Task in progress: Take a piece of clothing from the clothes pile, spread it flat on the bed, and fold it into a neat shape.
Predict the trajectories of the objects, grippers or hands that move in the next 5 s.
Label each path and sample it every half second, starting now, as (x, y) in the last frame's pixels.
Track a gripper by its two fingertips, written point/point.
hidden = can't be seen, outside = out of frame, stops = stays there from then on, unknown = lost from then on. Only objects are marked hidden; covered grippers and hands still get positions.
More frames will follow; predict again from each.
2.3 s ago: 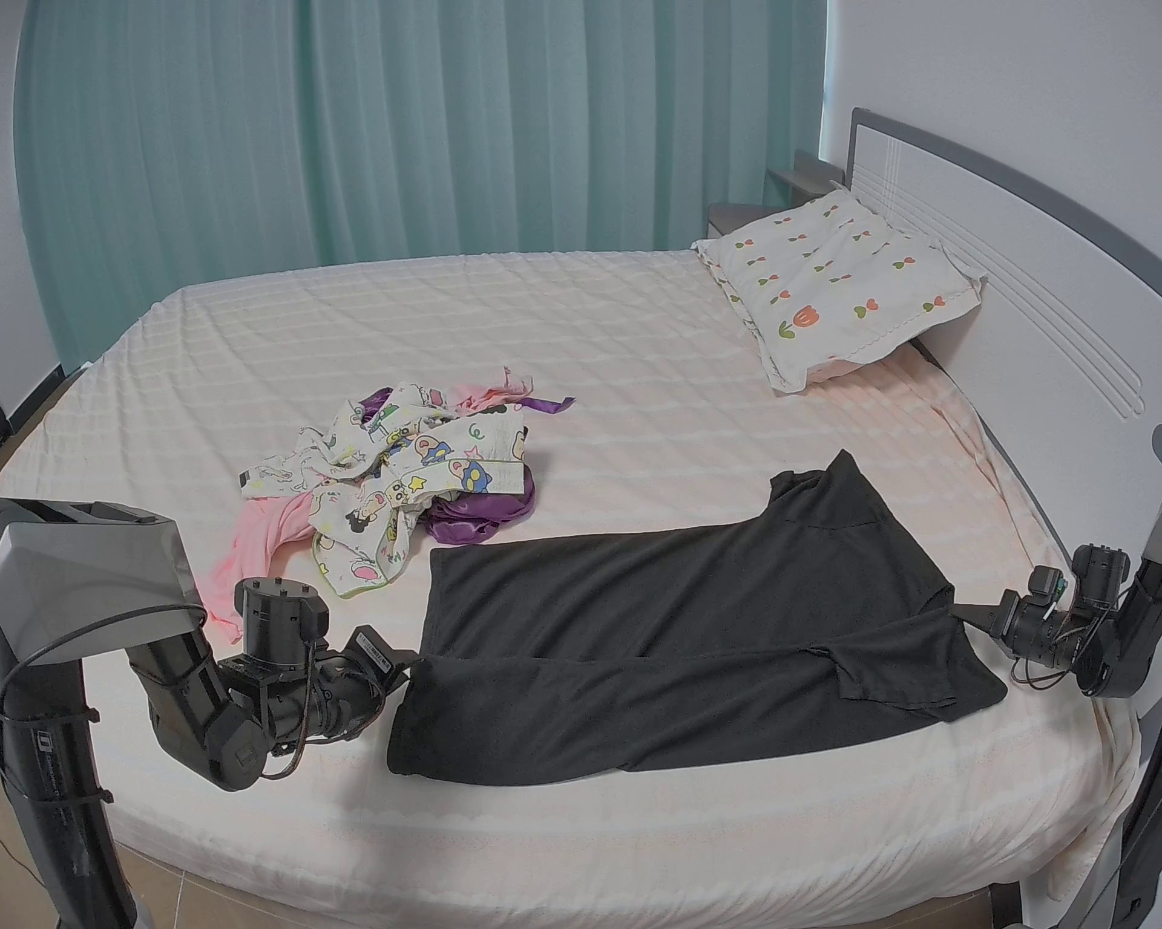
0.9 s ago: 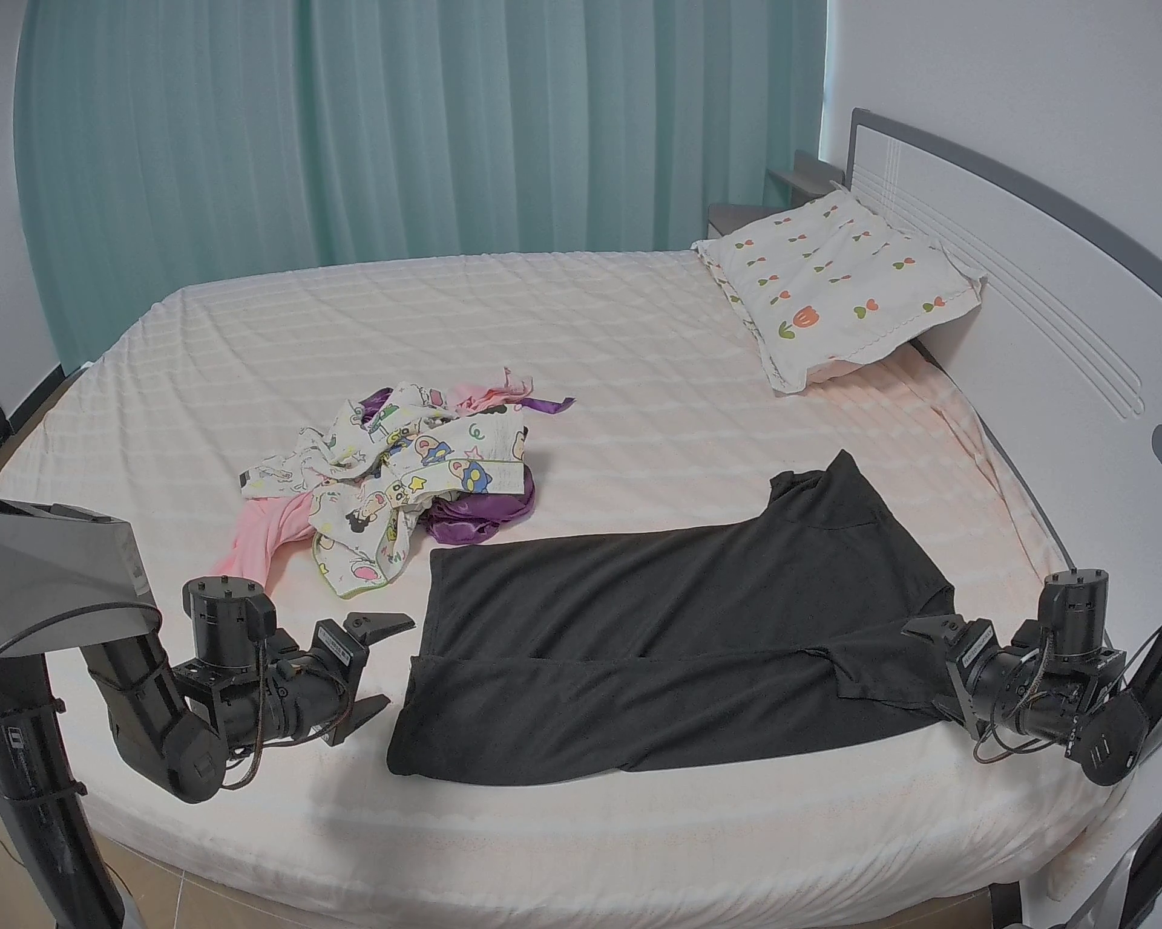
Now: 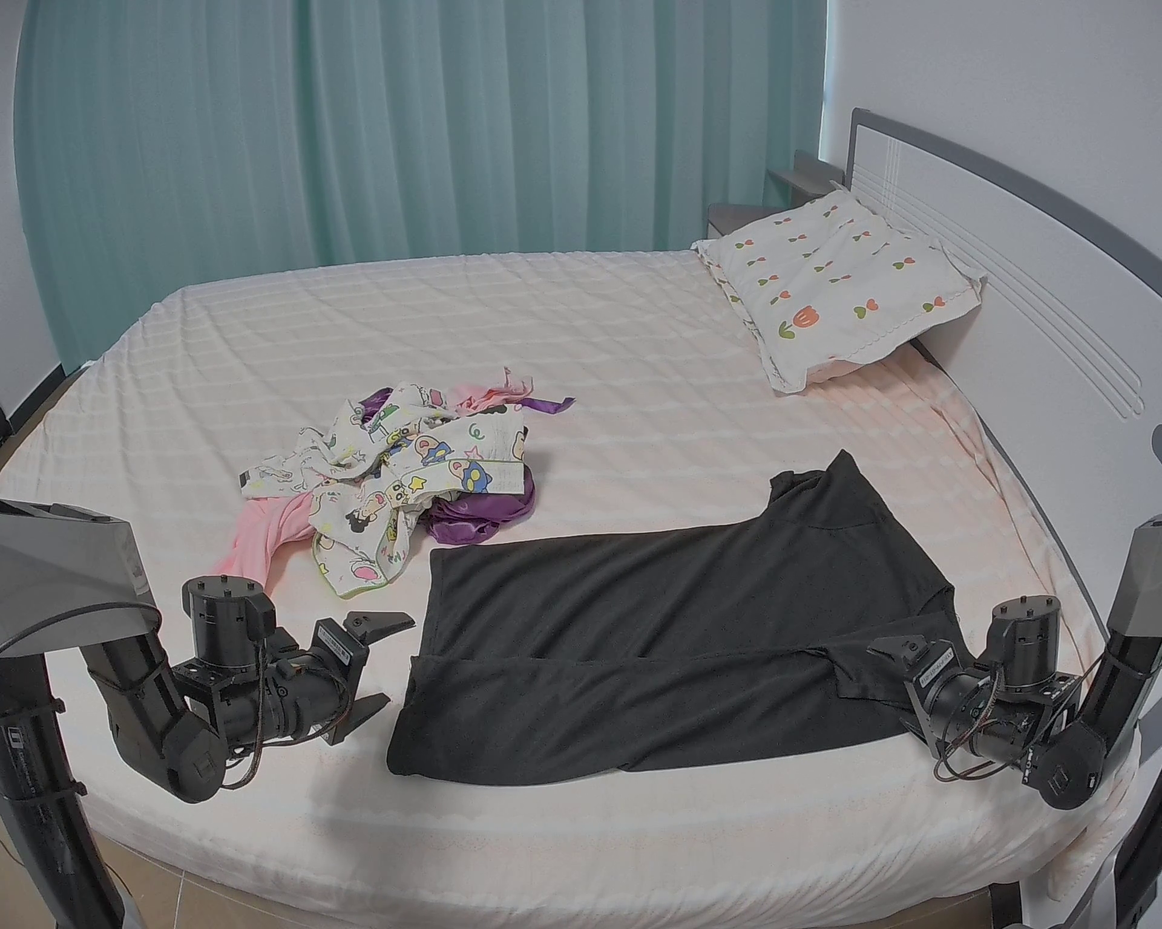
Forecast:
robot's right gripper: (875, 645)/(904, 713) (876, 644)/(903, 712) (878, 647)/(900, 705) (893, 687)/(895, 690) (910, 702)/(913, 705) (917, 716)/(919, 718) (902, 679)/(946, 729) (938, 636)/(976, 689) (929, 608)/(968, 656) (924, 609)/(963, 651) (943, 627)/(945, 630)

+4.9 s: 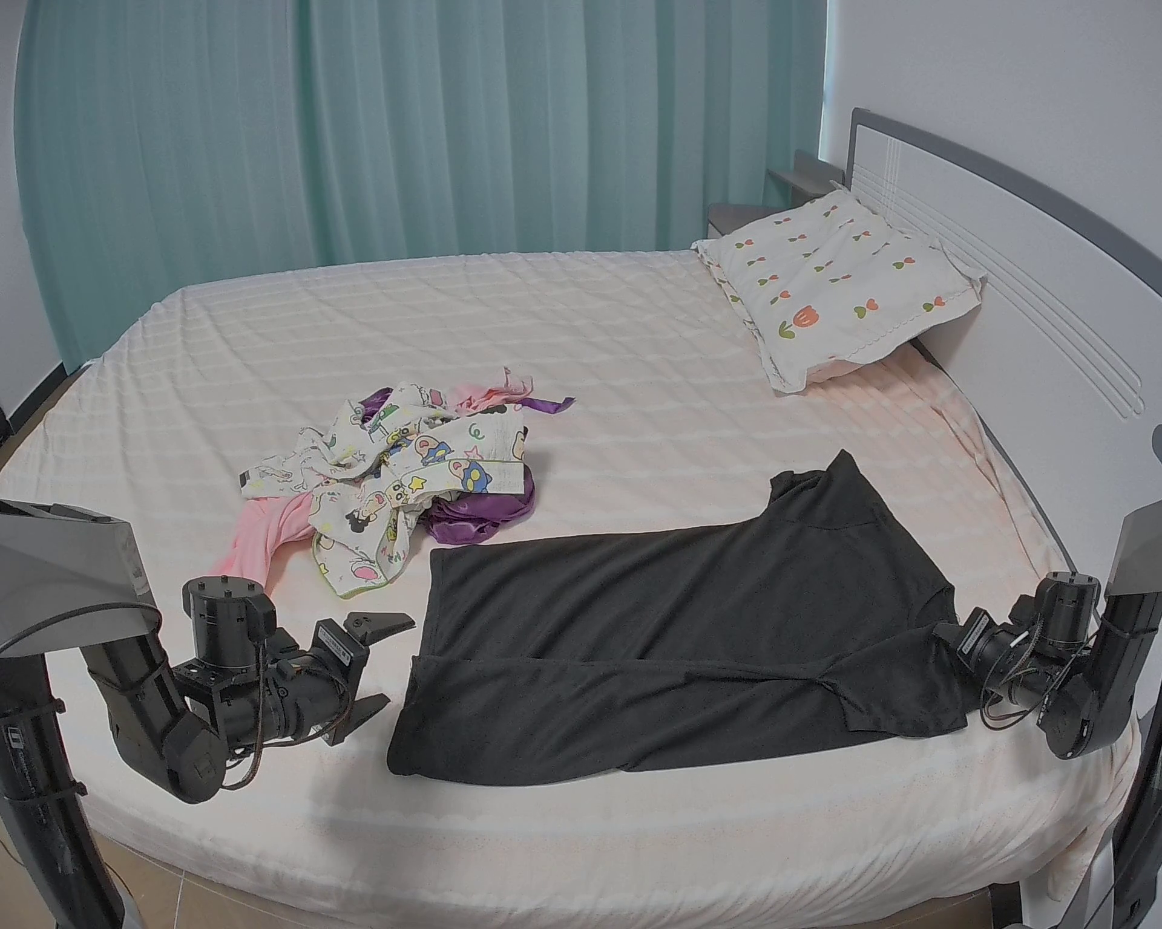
black T-shirt: (712, 641) (710, 639) (710, 639) (710, 639) (708, 639) (650, 641) (645, 648) (645, 648) (647, 648) (658, 650) (670, 653)
robot's left gripper: (388, 697)/(413, 623) (388, 697)/(413, 623) (388, 697)/(413, 623) (386, 698)/(413, 625) (389, 700)/(416, 628) (368, 685)/(396, 611) (349, 647)/(383, 576) (328, 641)/(380, 581) (333, 617)/(388, 558) (327, 623)/(380, 564) (345, 591)/(397, 533)
robot's right gripper: (940, 627)/(945, 634) (950, 614)/(952, 617) (952, 608)/(958, 616) (953, 579)/(981, 626) (952, 575)/(981, 623) (931, 571)/(963, 617) (921, 581)/(955, 626) (921, 585)/(955, 630) (919, 593)/(953, 638) stops

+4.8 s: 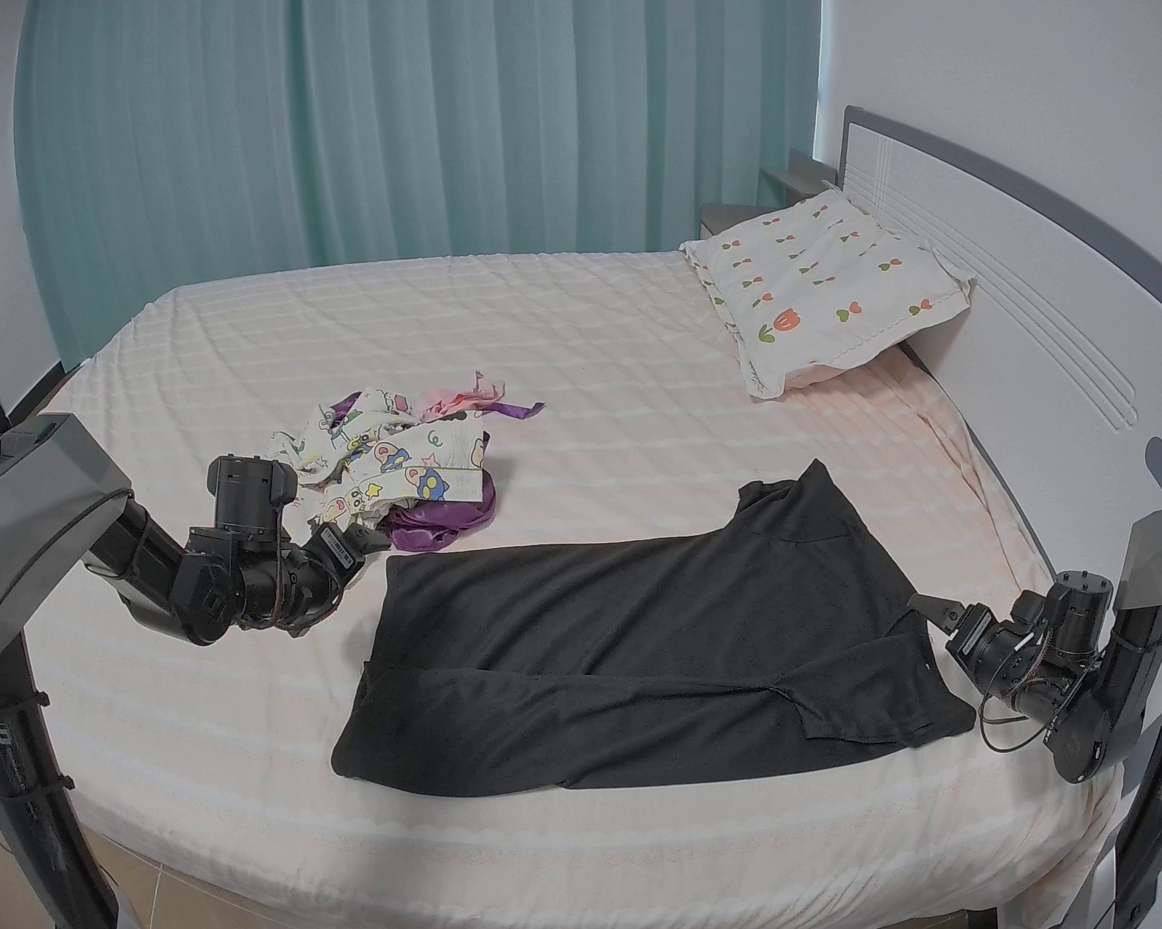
robot's left gripper: (335, 605)/(387, 546) (361, 596)/(417, 548) (384, 573)/(442, 531) (387, 570)/(445, 534) (393, 552)/(396, 550) (384, 537)/(387, 535) (377, 526)/(380, 523) (378, 524)/(381, 521) (376, 524)/(380, 522) (376, 526)/(379, 523) (368, 517)/(371, 514)
robot's right gripper: (916, 599)/(950, 643) (915, 601)/(949, 645) (912, 605)/(947, 648) (912, 606)/(947, 650) (913, 597)/(948, 640) (876, 526)/(916, 566) (834, 503)/(880, 519) (821, 495)/(867, 504) (827, 497)/(851, 506) (853, 505)/(855, 506) (879, 468)/(881, 469)

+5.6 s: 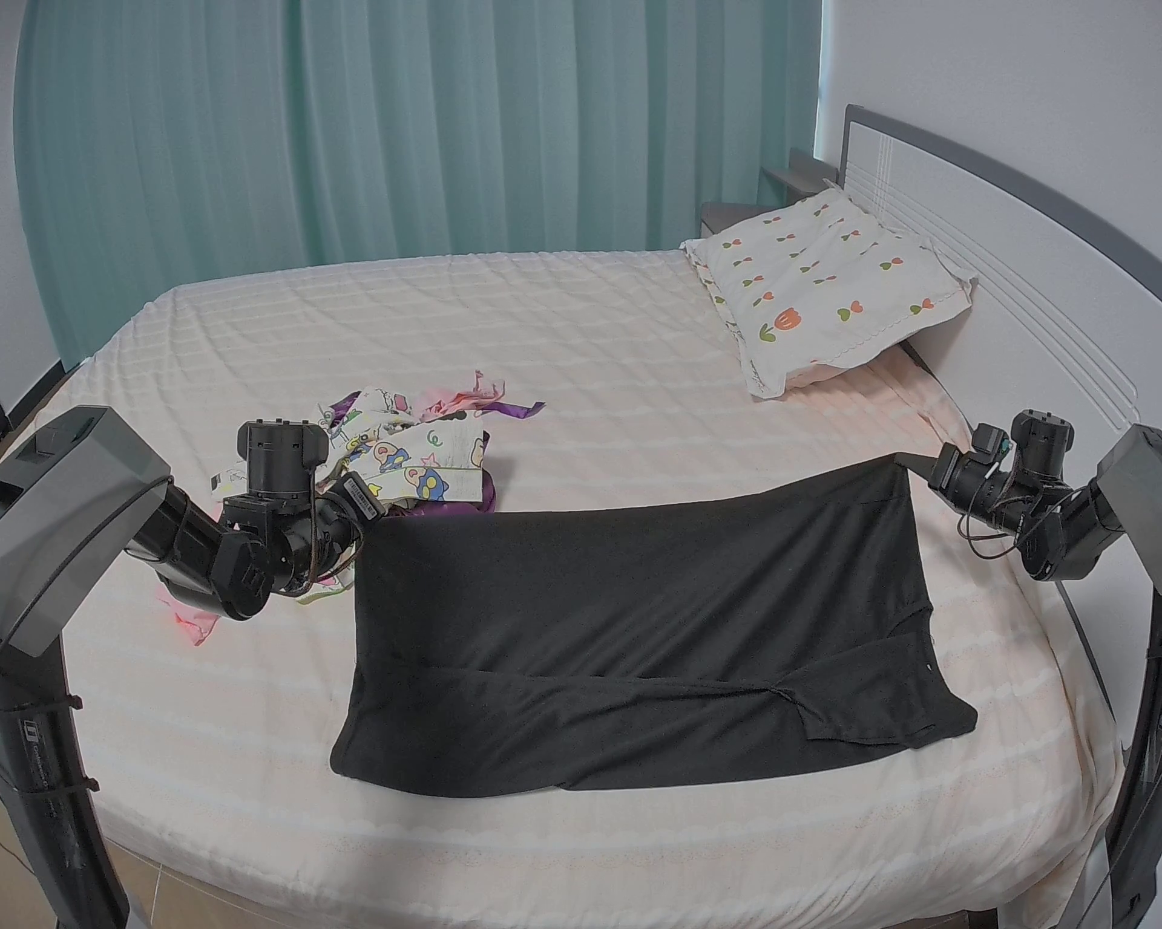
black T-shirt: (657, 639) (651, 635) (647, 635) (650, 642) (647, 676) (652, 690) (653, 690) (652, 690) (650, 676) (645, 643) (643, 609)
robot's left gripper: (360, 515)/(363, 512) (346, 501)/(350, 497) (340, 494)/(343, 491) (335, 523)/(338, 520) (338, 584)/(342, 581) (351, 640)/(354, 637) (351, 671)/(365, 661) (318, 683)/(373, 631) (313, 708)/(353, 637) (316, 763)/(353, 689) (349, 695)/(384, 618)
robot's right gripper: (902, 457)/(904, 458) (920, 457)/(921, 458) (909, 449)/(910, 450) (932, 479)/(934, 480) (936, 549)/(938, 550) (934, 602)/(936, 602) (930, 626)/(934, 628) (939, 594)/(967, 615) (963, 578)/(988, 632) (946, 612)/(965, 681) (948, 623)/(966, 691)

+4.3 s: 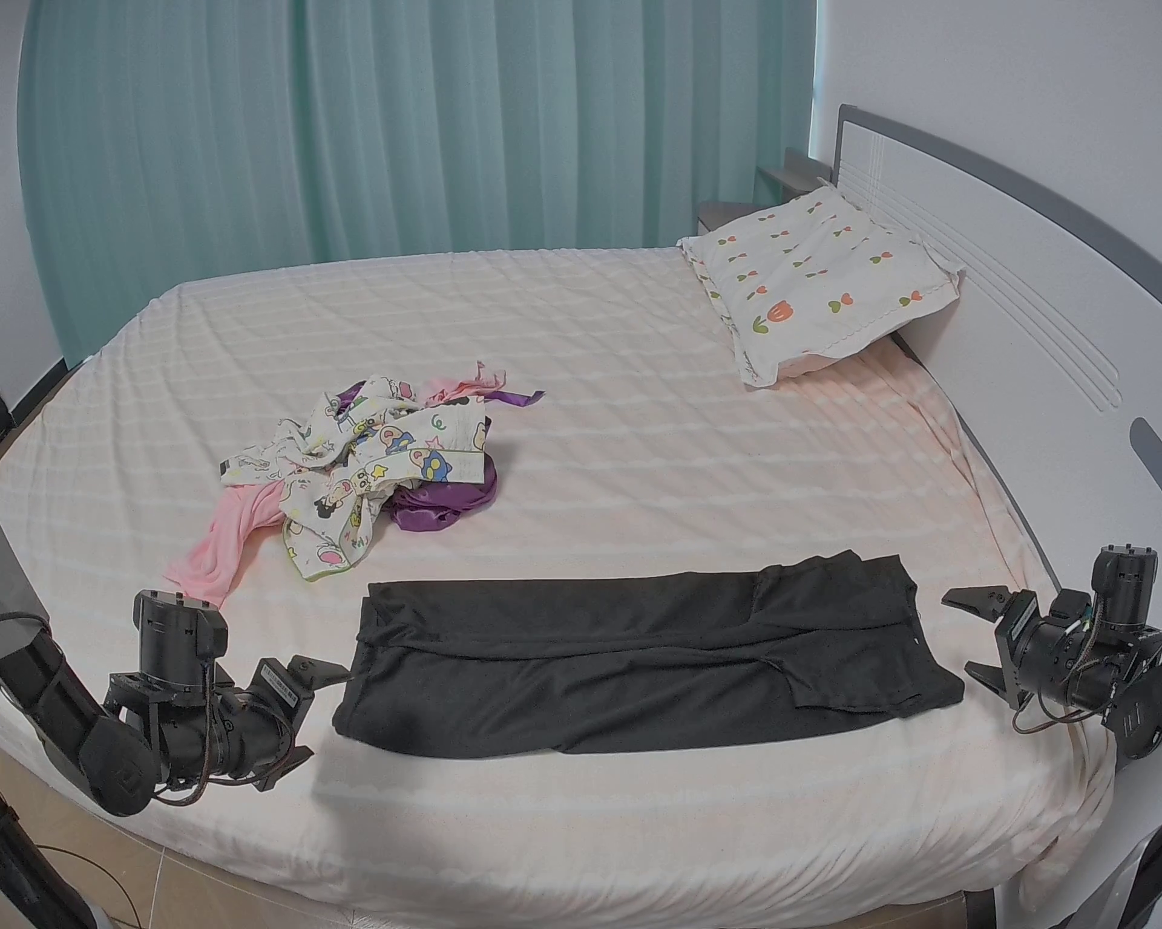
black T-shirt: (646, 657) (644, 623) (643, 602) (643, 602) (643, 602) (643, 602) (643, 603) (642, 611) (642, 635) (642, 654) (641, 659)
robot's left gripper: (312, 750)/(350, 676) (329, 727)/(367, 652) (371, 687)/(406, 614) (379, 667)/(395, 636) (373, 652)/(374, 648) (368, 650)/(370, 646) (368, 651)/(370, 647) (363, 658)/(365, 653) (354, 675)/(356, 671) (349, 727)/(356, 713) (314, 728)/(352, 653)
robot's right gripper: (950, 596)/(971, 663) (946, 621)/(965, 689) (946, 620)/(964, 686) (936, 633)/(954, 697) (866, 609)/(894, 676) (846, 602)/(881, 665) (861, 609)/(877, 637) (882, 633)/(885, 638) (896, 668)/(899, 673) (897, 695)/(905, 708) (926, 643)/(963, 698)

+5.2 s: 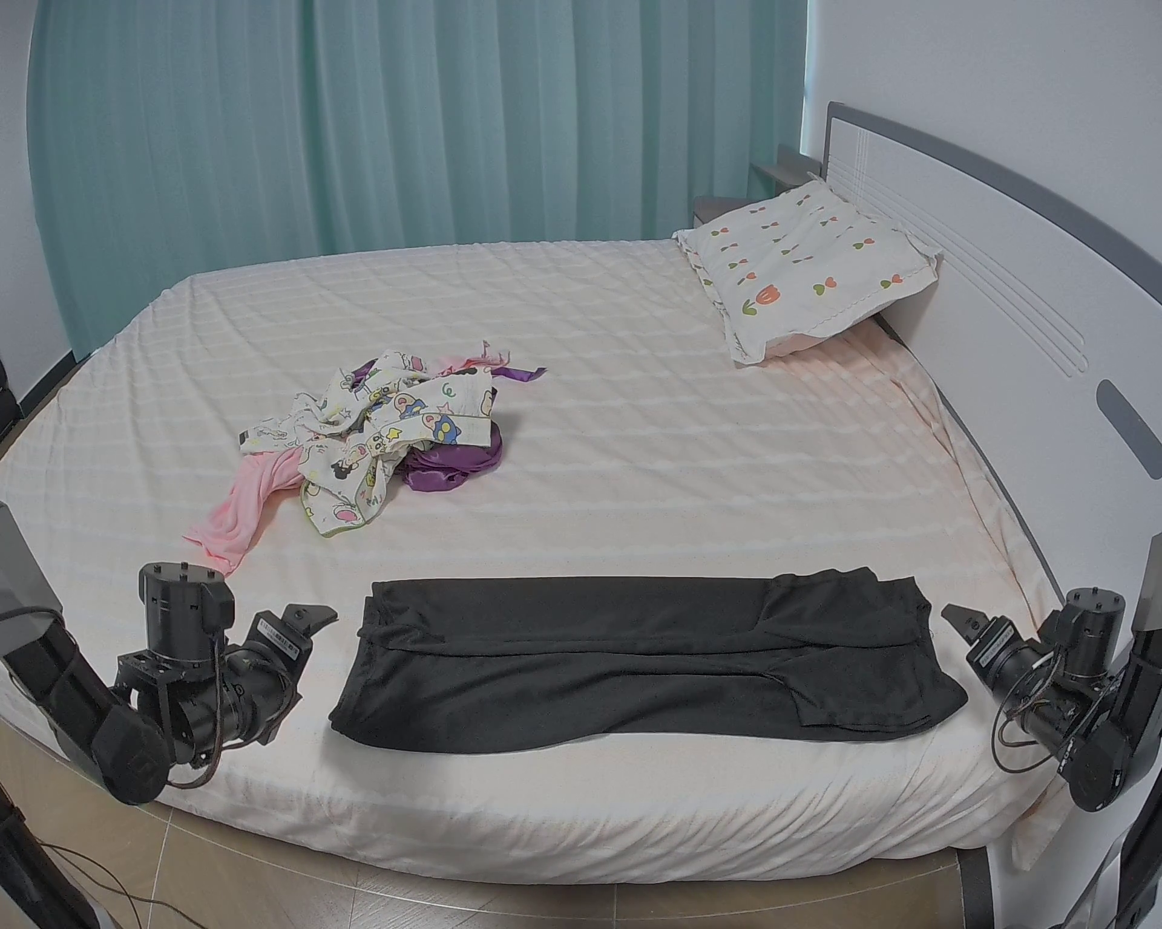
black T-shirt: (641, 659) (641, 659) (641, 659) (641, 659) (643, 659) (643, 659) (666, 659) (699, 673) (699, 713) stops
robot's left gripper: (300, 695)/(335, 618) (319, 656)/(353, 576) (329, 672)/(365, 593) (331, 679)/(367, 601) (329, 680)/(365, 602) (325, 692)/(358, 612) (314, 699)/(345, 618) (316, 710)/(348, 631) (366, 679)/(409, 605) (457, 651)/(514, 579) (481, 675)/(541, 611)
robot's right gripper: (947, 611)/(983, 664) (904, 569)/(943, 613) (860, 578)/(904, 610) (880, 611)/(882, 613) (885, 611)/(907, 627) (901, 566)/(940, 605) (913, 546)/(951, 588) (918, 542)/(956, 584) (914, 543)/(952, 584) (910, 549)/(949, 589) (904, 559)/(944, 598)

